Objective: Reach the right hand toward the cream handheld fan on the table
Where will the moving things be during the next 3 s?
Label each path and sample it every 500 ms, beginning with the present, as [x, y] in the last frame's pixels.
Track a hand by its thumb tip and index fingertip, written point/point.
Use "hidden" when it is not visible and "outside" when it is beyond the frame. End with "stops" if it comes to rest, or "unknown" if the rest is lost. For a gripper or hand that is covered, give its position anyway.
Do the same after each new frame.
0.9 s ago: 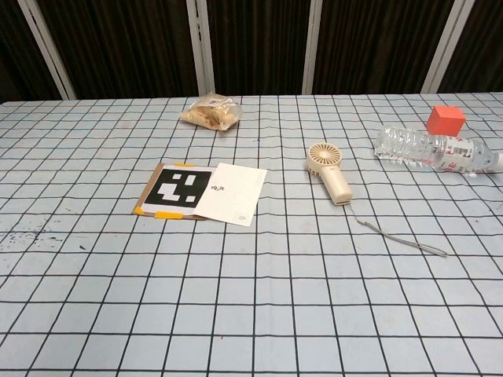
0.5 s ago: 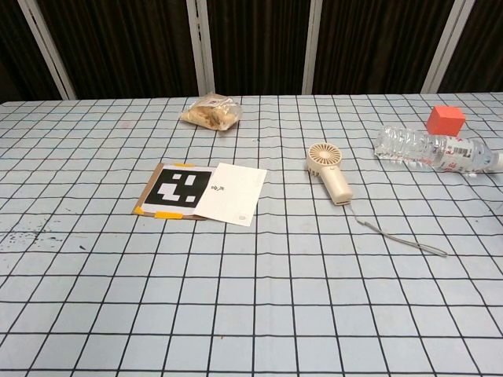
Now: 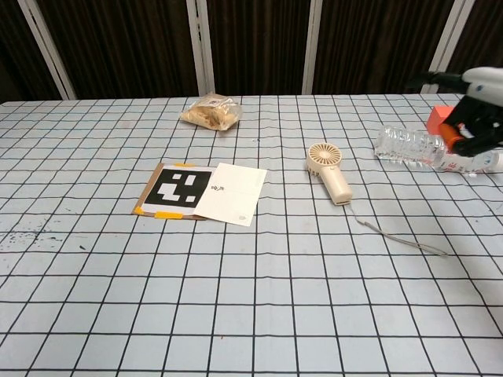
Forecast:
five-fingered robot hand: [443, 127]/[407, 84] [369, 164]/[337, 138] [362, 176]/[333, 151] [362, 184]/[334, 160] [359, 190]/[332, 166] [359, 195]/[331, 168] [358, 198]/[330, 169]

